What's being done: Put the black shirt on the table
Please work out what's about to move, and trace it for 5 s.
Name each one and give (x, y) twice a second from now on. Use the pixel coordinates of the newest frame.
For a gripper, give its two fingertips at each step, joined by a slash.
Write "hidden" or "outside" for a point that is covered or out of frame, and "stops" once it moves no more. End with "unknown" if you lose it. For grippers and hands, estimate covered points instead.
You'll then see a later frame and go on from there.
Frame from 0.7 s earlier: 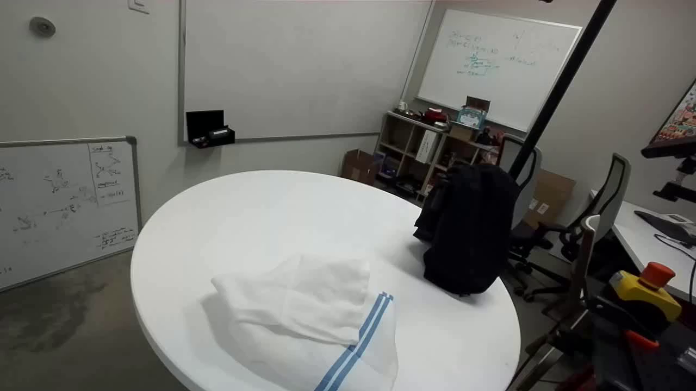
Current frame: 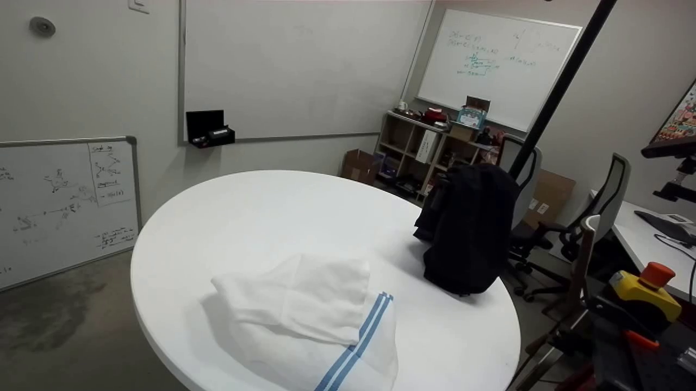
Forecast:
gripper: outside outside (539, 13)/(529, 2) (520, 64)/(495, 57) (503, 109)/(470, 105) (505, 145)/(469, 144) (494, 152)/(459, 152) (488, 160)/(454, 159) (490, 165)/(456, 165) (489, 167)/(460, 168) (479, 170)/(469, 170)

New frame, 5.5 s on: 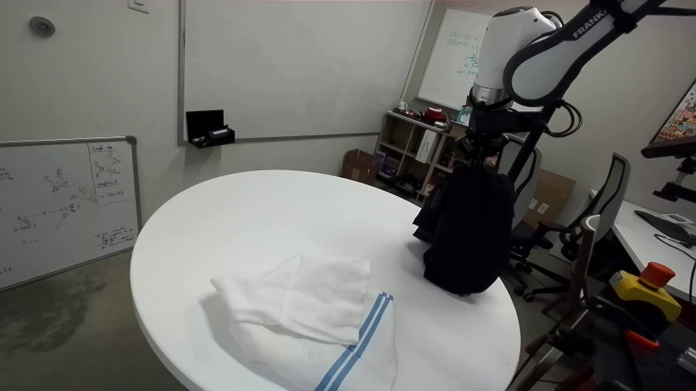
black shirt: (468, 227) (465, 209) (450, 158) (455, 135) (490, 170) (509, 204) (507, 232) (493, 243) (468, 237) (450, 234) (438, 254)
gripper: (476, 169)/(473, 169) (470, 144)/(467, 144) (466, 77)/(463, 76) (477, 36)/(474, 34) (498, 74)/(496, 73) (513, 118)/(511, 118) (508, 151)/(507, 152) (490, 161)/(488, 162) (464, 157)/(462, 159) (452, 157)/(450, 158) (450, 162)/(447, 163)

